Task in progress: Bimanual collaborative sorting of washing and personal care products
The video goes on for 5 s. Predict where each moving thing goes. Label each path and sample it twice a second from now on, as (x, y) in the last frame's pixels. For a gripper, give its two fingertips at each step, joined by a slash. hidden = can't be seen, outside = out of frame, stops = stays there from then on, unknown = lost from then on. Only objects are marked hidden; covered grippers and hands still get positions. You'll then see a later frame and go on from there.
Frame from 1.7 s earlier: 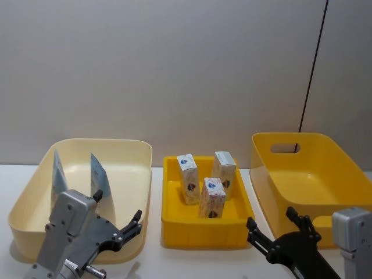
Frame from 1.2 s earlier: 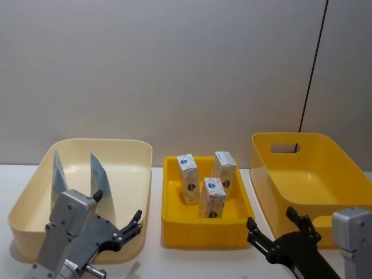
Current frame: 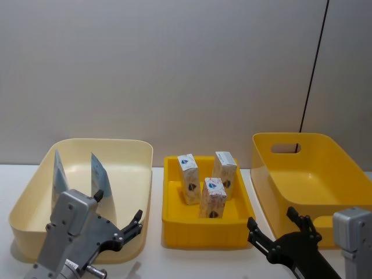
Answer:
left gripper: (101, 191)/(140, 212) (101, 190)/(140, 211) (101, 189)/(140, 210) (101, 188)/(140, 209) (101, 188)/(140, 209) (101, 189)/(140, 209) (101, 190)/(140, 211) (98, 191)/(137, 210) (95, 189)/(134, 206) (94, 187)/(132, 203) (93, 186)/(129, 199)

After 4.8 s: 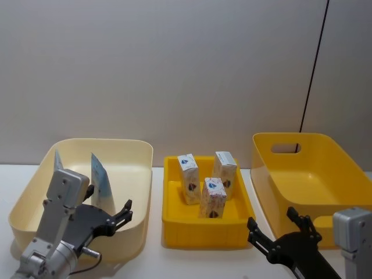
blue and white cleanser tube: (103, 194) (105, 192) (106, 191) (109, 191) (111, 185) (120, 166) (142, 161) (168, 169) (195, 176) (207, 180) (210, 181)
left gripper: (92, 186)/(130, 201) (94, 186)/(127, 197) (97, 186)/(125, 192) (102, 186)/(121, 189) (104, 179)/(119, 181) (111, 161)/(127, 164) (132, 156)/(149, 160) (159, 162)/(176, 167) (186, 168)/(203, 174) (198, 171)/(215, 177) (200, 172)/(217, 179)
right gripper: (251, 219)/(291, 209) (251, 219)/(291, 209) (251, 219)/(291, 209) (251, 219)/(291, 209) (251, 219)/(291, 209) (251, 219)/(291, 209) (250, 220)/(290, 209) (249, 221)/(288, 209) (248, 222)/(287, 209) (239, 223)/(275, 205) (225, 224)/(258, 199)

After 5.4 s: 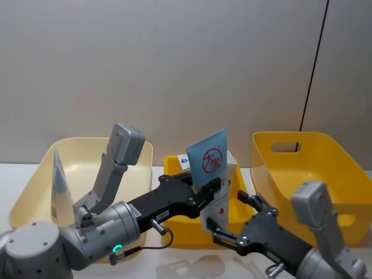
blue and white cleanser tube: (211, 181) (211, 180) (214, 180) (218, 181) (247, 169) (283, 153) (313, 130) (330, 121) (327, 128) (330, 134) (328, 153)
left gripper: (201, 172)/(219, 179) (201, 172)/(219, 179) (201, 171)/(219, 180) (201, 168)/(225, 183) (199, 166)/(227, 186) stops
right gripper: (209, 220)/(240, 193) (192, 215)/(227, 192) (187, 214)/(216, 193) (197, 210)/(219, 194) (227, 190)/(253, 179) (262, 166)/(293, 162) (291, 143)/(322, 140) (308, 134)/(339, 131) (309, 145)/(338, 141) (311, 151)/(344, 149) (307, 165)/(344, 163)

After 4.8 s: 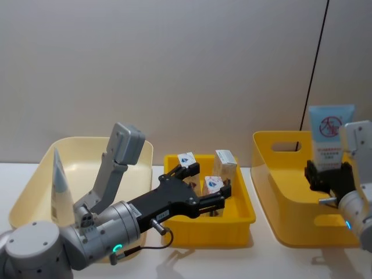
blue and white cleanser tube: (330, 144) (326, 167) (323, 189) (320, 191) stops
left gripper: (197, 165)/(228, 187) (197, 166)/(228, 188) (197, 166)/(228, 188) (197, 166)/(228, 188) (197, 166)/(228, 188) (192, 167)/(224, 189) (180, 171)/(213, 193) (168, 176)/(202, 197) (142, 182)/(178, 203) (108, 189)/(146, 210) (101, 191)/(140, 211)
right gripper: (310, 163)/(344, 161) (304, 169)/(346, 167) (298, 175)/(348, 173) (297, 175)/(348, 172) (299, 162)/(346, 158) (300, 144)/(341, 140) (296, 139)/(337, 134) (292, 134)/(333, 128) (281, 151)/(322, 144) (266, 184)/(306, 175) (252, 215)/(292, 205)

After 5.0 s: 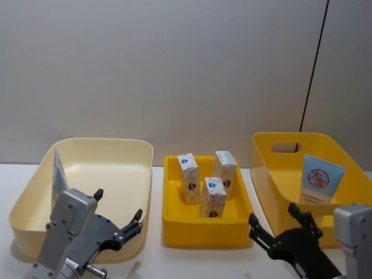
pink floral carton: (213, 202) (213, 201) (213, 200) (213, 200) (213, 201) (213, 202) (212, 202) (215, 189) (228, 164) (274, 129) (346, 110)
right gripper: (252, 215)/(292, 205) (251, 216)/(291, 205) (246, 211)/(285, 201) (231, 198)/(270, 188) (213, 190)/(250, 182) (201, 190)/(234, 182) (199, 190)/(224, 184) (206, 176)/(227, 172) (220, 150)/(243, 147) (267, 111)/(290, 110) (343, 91)/(358, 90)

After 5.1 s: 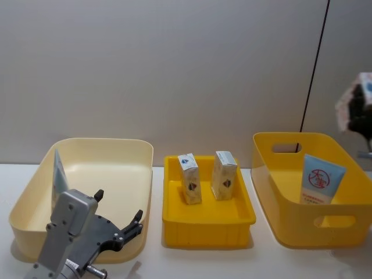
pink floral carton: (360, 106) (365, 127) (369, 147) (371, 163) (355, 182) (322, 204) (311, 205) stops
right gripper: (358, 87)/(371, 87) (363, 110)/(371, 109) (369, 133)/(371, 132) (367, 147)/(371, 146) (352, 149)/(371, 149) (335, 150)/(371, 150) (332, 148)/(371, 148) (343, 137)/(371, 137) (355, 124)/(371, 124) (358, 119)/(371, 119) (318, 150)/(356, 146)

